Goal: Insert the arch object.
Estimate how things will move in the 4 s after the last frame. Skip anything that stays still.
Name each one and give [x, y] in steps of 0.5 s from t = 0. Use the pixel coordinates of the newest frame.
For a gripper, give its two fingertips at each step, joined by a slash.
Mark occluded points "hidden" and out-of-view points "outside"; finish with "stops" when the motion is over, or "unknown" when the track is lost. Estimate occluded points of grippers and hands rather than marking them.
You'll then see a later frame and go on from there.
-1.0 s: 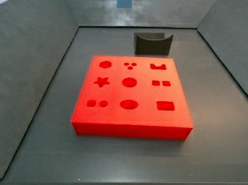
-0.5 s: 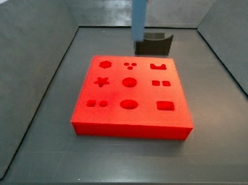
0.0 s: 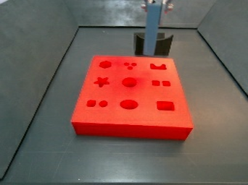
blue arch peg: [152, 29] [160, 33] [167, 37] [173, 38] [173, 40] [171, 45] [167, 48] [163, 52] [159, 59]
robot gripper: [148, 23]/[160, 24] [156, 28]/[167, 29] [164, 32]/[175, 35] [170, 35]/[180, 38] [172, 36]/[178, 40] [171, 41]/[174, 45] [168, 45]/[170, 49] [164, 48]/[165, 52] [160, 56]/[161, 60]

